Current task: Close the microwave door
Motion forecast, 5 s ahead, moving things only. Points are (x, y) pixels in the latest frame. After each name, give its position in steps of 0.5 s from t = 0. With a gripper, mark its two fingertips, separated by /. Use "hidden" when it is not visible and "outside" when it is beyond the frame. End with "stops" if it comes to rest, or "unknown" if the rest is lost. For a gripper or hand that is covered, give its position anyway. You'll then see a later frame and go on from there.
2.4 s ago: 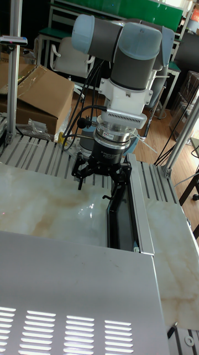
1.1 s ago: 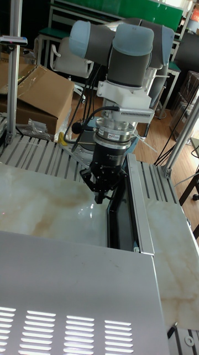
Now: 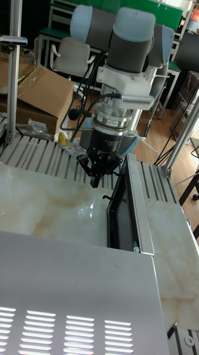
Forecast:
microwave door: (126, 221) (126, 221) (126, 221) (126, 221) (126, 221) (126, 221) (126, 221) (126, 221) (125, 220) (122, 220) (120, 219)
black two-finger gripper: (94, 187)/(96, 187) (97, 175)/(99, 176) (99, 164)/(102, 164) (112, 165)/(115, 165) (124, 166)/(127, 166) (136, 167)/(139, 167) (140, 173)/(143, 173) (144, 179)/(147, 179) (143, 181)/(146, 182) (138, 181)/(141, 181) (133, 180)/(135, 181)

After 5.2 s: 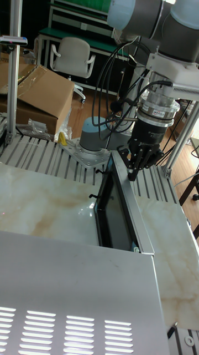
microwave door: (119, 219) (117, 219) (115, 218) (112, 218) (107, 218) (102, 218) (96, 219) (94, 220) (90, 221) (86, 223) (82, 225)
black two-finger gripper: (131, 180)/(133, 180) (127, 179)/(130, 180) (123, 179)/(126, 179) (119, 178)/(121, 178) (110, 178)/(113, 178) (103, 179)/(106, 179) (95, 180)/(98, 181) (91, 181)/(94, 181) (86, 183)/(89, 183) (80, 185)/(83, 185) (73, 187)/(76, 187)

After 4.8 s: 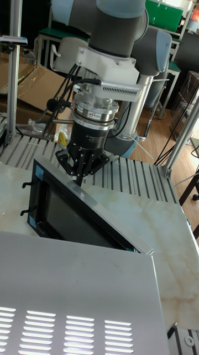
microwave door: (84, 224) (80, 226) (75, 228) (72, 230) (69, 232) (66, 234) (63, 237) stops
black two-finger gripper: (76, 187)/(79, 187) (69, 188)/(72, 188) (61, 190)/(65, 190) (55, 191)/(59, 191) (51, 193)/(54, 193) (46, 195)/(52, 195) (42, 198)/(54, 197) (44, 195)/(56, 194) (46, 193)/(59, 192) (48, 191)/(61, 189) (50, 190)/(60, 190)

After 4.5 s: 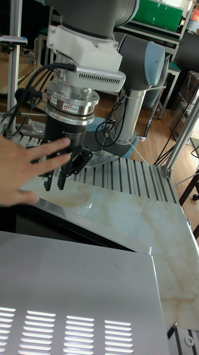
black two-finger gripper: (48, 191)/(61, 189) (50, 190)/(60, 190) (53, 190)/(59, 190) (55, 190)/(59, 190) (56, 190)/(59, 190) (54, 196)/(57, 196) (51, 202)/(55, 202) (49, 208)/(53, 208) (47, 210)/(51, 210) (46, 212)/(49, 212) (48, 211)/(51, 211)

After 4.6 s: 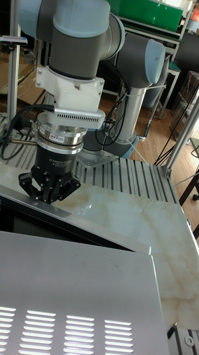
black two-finger gripper: (45, 212)/(49, 212) (49, 211)/(52, 211) (52, 209)/(55, 210) (55, 208)/(58, 208) (54, 212)/(58, 213) (54, 216)/(57, 216) (53, 219)/(56, 219) (53, 221)/(56, 222) (53, 223)/(56, 223) (54, 224)/(57, 224) (53, 225)/(57, 226)

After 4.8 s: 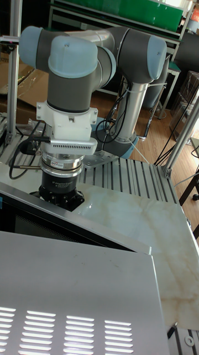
microwave door: (62, 238) (62, 238) (62, 238) (61, 239) (61, 240) (60, 241) (58, 243) (57, 246) (56, 247) (55, 249) (54, 249)
black two-finger gripper: (54, 225)/(57, 225) (53, 227)/(56, 227) (52, 229)/(56, 229) (51, 230)/(55, 231) (50, 232)/(54, 233) (49, 234)/(53, 235) (49, 237)/(52, 237) (49, 239)/(52, 239) stops

